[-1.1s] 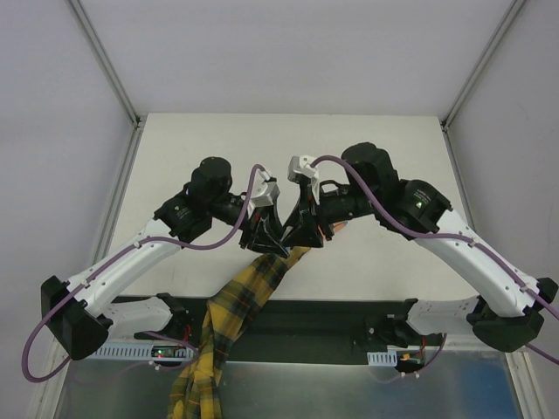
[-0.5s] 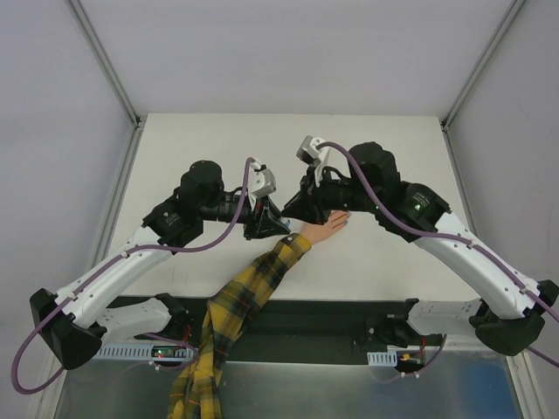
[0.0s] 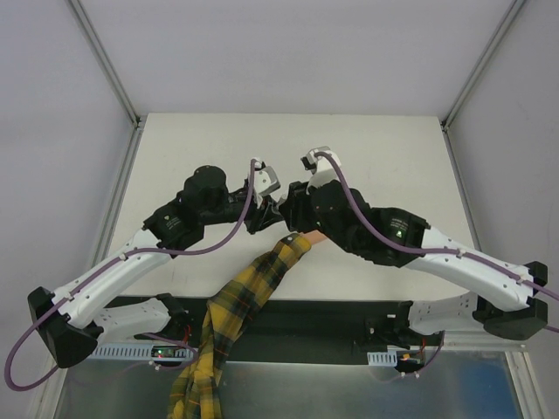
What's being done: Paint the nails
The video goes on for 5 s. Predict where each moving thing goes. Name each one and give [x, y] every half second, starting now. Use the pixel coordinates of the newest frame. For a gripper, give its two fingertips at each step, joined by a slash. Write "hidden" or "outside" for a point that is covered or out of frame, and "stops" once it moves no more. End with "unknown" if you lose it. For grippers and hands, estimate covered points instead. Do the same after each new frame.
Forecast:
blue nail polish bottle: [279, 209] [286, 235] [289, 246] hidden hidden hidden [289, 247] [290, 245] [291, 243] [332, 232] [393, 230]
robot's left gripper: [285, 206]/[287, 212] [296, 240]/[295, 246] [295, 250]/[293, 255] [290, 213]/[292, 219] [292, 214]/[293, 220] [296, 245]/[294, 251] [297, 248]/[294, 253] [297, 238]/[293, 252] [291, 218]/[289, 241] [267, 181]/[281, 205] [264, 178]/[280, 201]
robot's right gripper: [281, 206]/[295, 201] [296, 231]/[308, 206] [284, 241]/[284, 236] [284, 211]/[287, 209] [285, 204]/[304, 197] [291, 230]/[300, 211] [284, 241]/[287, 230] [283, 235]/[284, 232] [289, 229]/[291, 227] [332, 215]/[335, 213] [398, 216]/[401, 217]

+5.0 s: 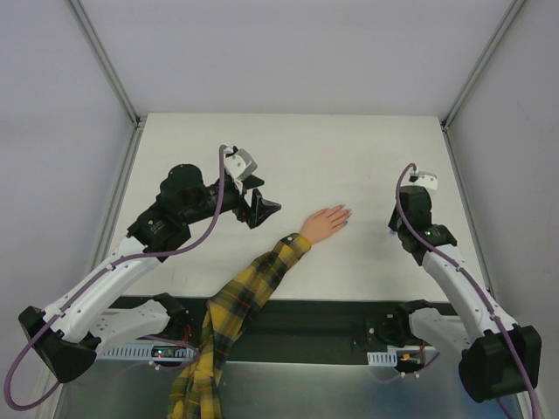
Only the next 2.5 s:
blue nail polish bottle: [394, 230] [405, 234] stops
robot's left gripper: [264, 178]/[280, 201] [265, 178]/[281, 200] [265, 178]/[281, 200] [265, 178]/[281, 200] [264, 177]/[281, 201] [253, 167]/[275, 195]
robot's right gripper: [400, 216]/[403, 217] [411, 221]/[414, 222] [410, 222]/[413, 223] [405, 221]/[417, 227] [417, 178]/[449, 190] [416, 198]/[454, 206]

